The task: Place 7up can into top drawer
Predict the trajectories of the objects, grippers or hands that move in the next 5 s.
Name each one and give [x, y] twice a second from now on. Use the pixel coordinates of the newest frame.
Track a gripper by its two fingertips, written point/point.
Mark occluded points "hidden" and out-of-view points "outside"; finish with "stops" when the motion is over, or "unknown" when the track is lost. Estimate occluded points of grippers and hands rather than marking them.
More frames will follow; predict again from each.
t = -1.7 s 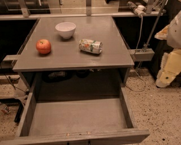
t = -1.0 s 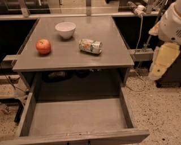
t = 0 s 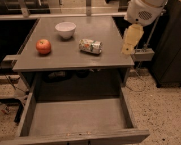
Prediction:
robot gripper: [124, 56]/[125, 18] [105, 46]/[111, 12] [91, 40]/[98, 10] [86, 42]/[93, 14] [84, 44]/[91, 17] [84, 47]/[90, 21] [84, 49]/[90, 24] [85, 55]/[92, 31] [85, 56]/[92, 34] [86, 56]/[92, 36] [88, 53]/[94, 38]

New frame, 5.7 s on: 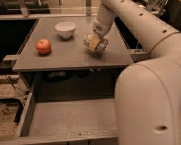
silver 7up can: [96, 43] [99, 46] [101, 49] [104, 54] [104, 63] [102, 73] [97, 84] [86, 93] [79, 99] [80, 102] [81, 104]
robot gripper: [91, 50]/[96, 40] [94, 54]/[99, 43] [96, 57]/[102, 46] [98, 63]/[104, 50] [98, 72]/[105, 58] [96, 82]/[104, 69] [90, 93]/[98, 80] [79, 101]/[88, 89] [72, 106]/[82, 95] [73, 110]/[83, 99] [75, 111]/[84, 101]

